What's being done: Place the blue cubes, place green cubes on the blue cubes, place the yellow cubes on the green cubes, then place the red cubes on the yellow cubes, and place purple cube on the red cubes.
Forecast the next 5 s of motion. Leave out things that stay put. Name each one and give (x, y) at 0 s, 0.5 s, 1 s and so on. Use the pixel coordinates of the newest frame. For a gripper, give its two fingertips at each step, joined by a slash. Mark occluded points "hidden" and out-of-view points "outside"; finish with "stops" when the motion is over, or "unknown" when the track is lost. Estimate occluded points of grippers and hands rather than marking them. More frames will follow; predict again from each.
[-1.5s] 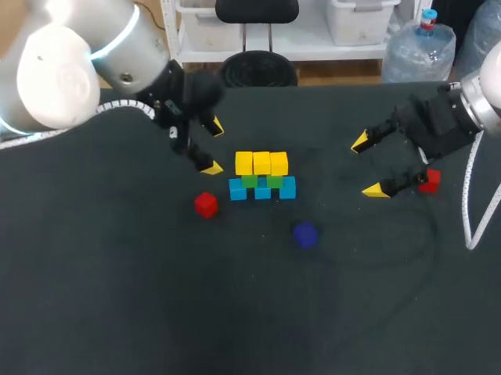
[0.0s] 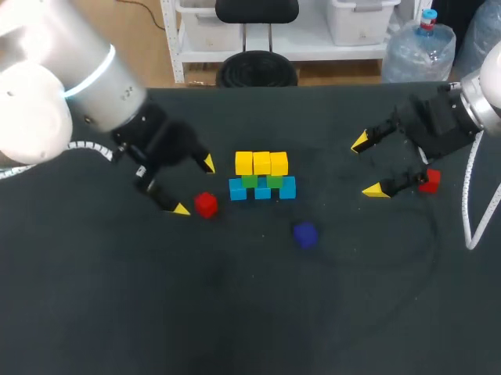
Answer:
red cube: (206, 205) (206, 205) (206, 205) (206, 205) (207, 205) (206, 202) (208, 184) (211, 163) (214, 142) (226, 135) (240, 142)
robot's left gripper: (211, 172)/(188, 210) (216, 179)/(190, 213) (216, 184)/(192, 215) (213, 191)/(191, 216) (212, 195)/(198, 210) (211, 194)/(201, 204) (205, 179)/(197, 190) (196, 138)/(190, 150) (208, 128)/(204, 141) (222, 125)/(221, 137) (238, 134)/(238, 146)

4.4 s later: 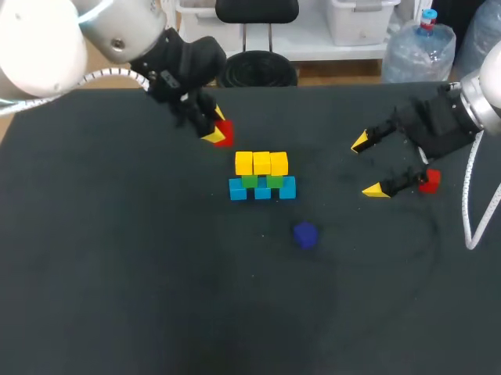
red cube: (223, 134) (238, 141) (250, 144) (251, 145) (252, 146) (253, 148) stops
robot's left gripper: (221, 125)/(220, 137) (235, 133)/(234, 145) (246, 136)/(246, 148) (248, 138)/(248, 149) (248, 140)/(248, 152) (250, 140)/(250, 152) (249, 140)/(249, 151) (249, 141)/(249, 152) stops

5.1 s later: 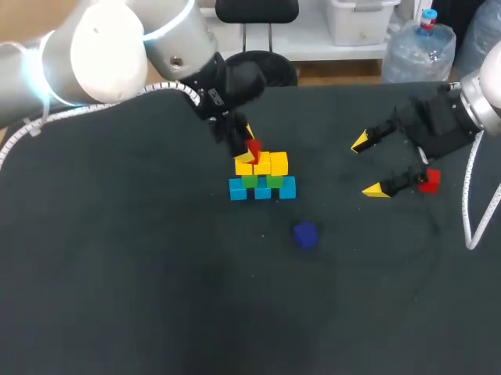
robot's left gripper: (249, 141)/(249, 158) (248, 131)/(248, 163) (225, 122)/(219, 157) (163, 131)/(162, 168) (115, 141)/(123, 178) (102, 143)/(117, 183) stops
robot's right gripper: (365, 191)/(355, 151) (365, 191)/(355, 151) (365, 191)/(355, 151) (365, 191)/(355, 151) (365, 191)/(355, 151) (365, 191)/(355, 151) (378, 180)/(378, 142) (425, 186)/(434, 149) (442, 193)/(452, 159) (445, 196)/(449, 165) (442, 196)/(444, 166)

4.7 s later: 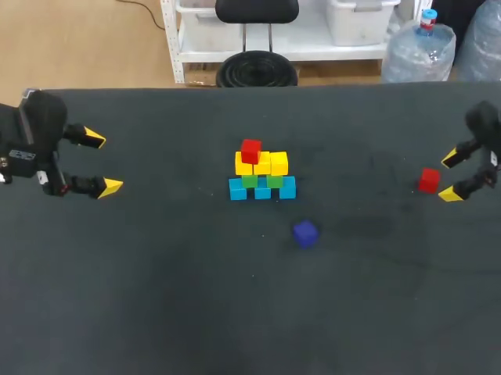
red cube: (429, 180) (429, 180) (429, 180) (429, 180) (427, 174) (409, 141) (372, 134) (348, 127) (348, 125) (325, 130) (304, 137)
robot's right gripper: (444, 197)/(447, 166) (440, 194)/(442, 167) (435, 189)/(436, 168) (430, 188)/(430, 174) (428, 181)/(428, 170) (411, 150)/(409, 137) (375, 131)/(373, 118) (348, 134)/(346, 121) (348, 133)/(345, 120) (324, 140)/(321, 128) (302, 145)/(300, 133)

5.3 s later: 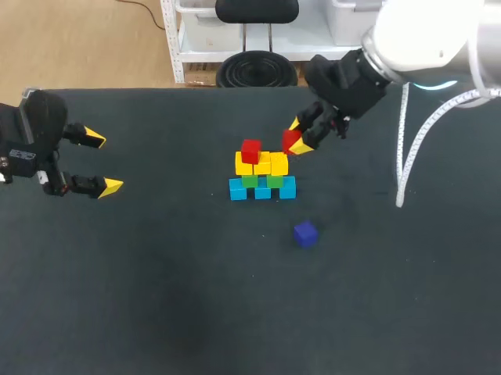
red cube: (292, 142) (282, 144) (274, 147) (272, 148) stops
robot's right gripper: (293, 150)/(291, 139) (283, 152)/(281, 141) (275, 156)/(273, 145) stops

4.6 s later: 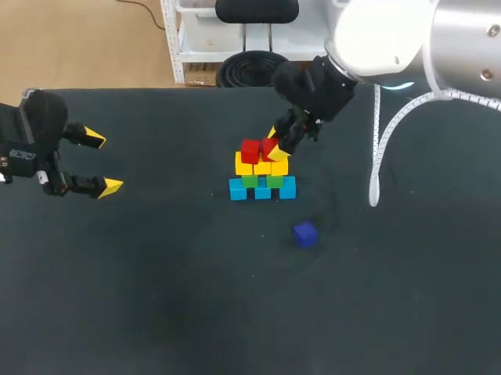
robot's right gripper: (272, 158)/(270, 147) (272, 158)/(270, 147) (272, 158)/(270, 147) (275, 165)/(270, 136) (280, 161)/(275, 134) (289, 158)/(286, 137) (301, 170)/(296, 151) (320, 205)/(303, 180) (326, 223)/(304, 201) (319, 229)/(297, 206) (319, 239)/(300, 214)

